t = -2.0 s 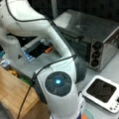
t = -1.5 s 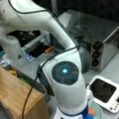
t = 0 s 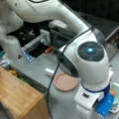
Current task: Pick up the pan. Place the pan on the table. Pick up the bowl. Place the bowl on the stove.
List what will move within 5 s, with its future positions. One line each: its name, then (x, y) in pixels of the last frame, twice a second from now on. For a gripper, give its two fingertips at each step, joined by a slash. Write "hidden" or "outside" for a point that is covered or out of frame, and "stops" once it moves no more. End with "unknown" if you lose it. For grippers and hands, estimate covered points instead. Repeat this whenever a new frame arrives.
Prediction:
light green bowl with carrot: (107, 94) (108, 91) (107, 88) (106, 87) (107, 86) (107, 86) (105, 86) stops
gripper: (99, 104)/(99, 104) (100, 99)/(100, 98) (99, 94)/(99, 93) (97, 91)/(98, 91) (99, 90)/(99, 90) (98, 91)/(99, 91) (97, 93)/(97, 93) (96, 94)/(97, 93) (93, 98)/(100, 90) (90, 99)/(101, 87) (90, 97)/(100, 85)

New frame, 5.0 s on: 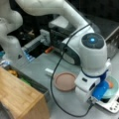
gripper: (90, 97)/(100, 85) (86, 91)/(97, 79) (76, 85)/(88, 73) (63, 84)/(75, 73) (54, 82)/(66, 72) (45, 75)/(56, 66) (41, 71)/(52, 63) (42, 71)/(52, 62) (44, 73)/(54, 65) (45, 74)/(54, 66) (46, 75)/(55, 67)

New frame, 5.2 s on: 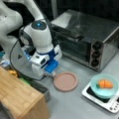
pink pan with white handle: (64, 81) (64, 81) (64, 81) (64, 81) (64, 81) (63, 81) (63, 81) (63, 79) (61, 74) (59, 69) (58, 62)
gripper: (46, 76)/(55, 67) (46, 75)/(55, 67) (46, 77)/(55, 69) (46, 77)/(55, 69) (47, 76)/(53, 70) (49, 74)/(51, 72) (49, 74)/(52, 72) (49, 72)/(51, 70) (46, 68)/(49, 66) (43, 63)/(45, 61) (42, 58)/(44, 56)

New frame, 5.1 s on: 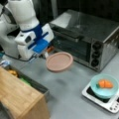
pink pan with white handle: (57, 61) (59, 58) (64, 61) (71, 69) (80, 78) (88, 88) (95, 96) (101, 102) (104, 107) (102, 112) (100, 116)
gripper: (42, 56)/(44, 54) (43, 53)/(45, 50) (46, 55)/(49, 53) (53, 62)/(56, 59) (58, 70)/(61, 68) (64, 79)/(67, 76) (71, 84)/(74, 81) (77, 89)/(80, 86) (79, 96)/(82, 93) (78, 102)/(81, 98) (77, 105)/(80, 102)

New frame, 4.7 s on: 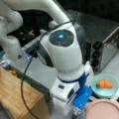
pink pan with white handle: (102, 114) (99, 117) (96, 117) (96, 117) (96, 117) (96, 117) (95, 117) (94, 117) (93, 117) stops
gripper: (78, 103)/(80, 99) (77, 107)/(79, 103) (75, 108)/(77, 104) (74, 109)/(77, 105) (75, 110)/(77, 106) (76, 111)/(78, 108) (75, 114)/(77, 110) (74, 114)/(77, 110) (74, 114)/(76, 111) (74, 116)/(77, 112) outside/(80, 108)

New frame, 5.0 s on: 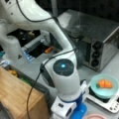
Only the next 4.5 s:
gripper: outside/(80, 108) outside/(80, 107) outside/(80, 105) (70, 115)/(80, 100) (70, 108)/(81, 93) (69, 96)/(80, 82) (66, 87)/(78, 73) (61, 74)/(74, 61) (60, 69)/(73, 57) (56, 64)/(69, 52)

